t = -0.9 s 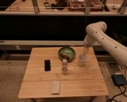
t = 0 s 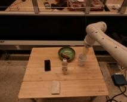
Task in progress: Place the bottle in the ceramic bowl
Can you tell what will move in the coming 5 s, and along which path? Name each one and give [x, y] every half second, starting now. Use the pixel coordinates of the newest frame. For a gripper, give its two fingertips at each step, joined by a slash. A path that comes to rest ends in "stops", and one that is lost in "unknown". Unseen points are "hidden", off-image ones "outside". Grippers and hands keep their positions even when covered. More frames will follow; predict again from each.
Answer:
clear plastic bottle: [65, 67] [65, 67] [65, 67] [65, 67] [65, 67] [65, 67] [65, 67] [64, 66] [64, 58] [64, 53] [64, 50]
robot's right gripper: [82, 55]/[84, 44] [82, 55]/[84, 44] [82, 55]/[84, 44] [76, 58]/[76, 46] [72, 66]/[70, 53] [66, 68]/[63, 57] [64, 66]/[63, 60] [64, 61]/[64, 60] [67, 52]/[67, 51] [70, 45]/[70, 45] [70, 46]/[70, 45]

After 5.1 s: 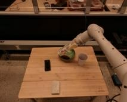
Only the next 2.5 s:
clear plastic bottle: [64, 50] [64, 50] [65, 50] [67, 49] [68, 48] [67, 53]
robot's right gripper: [69, 46]/[70, 46] [69, 47]/[69, 47] [71, 45]/[71, 44] [72, 47]/[73, 43] [72, 50]/[75, 41] [71, 54]/[74, 45]

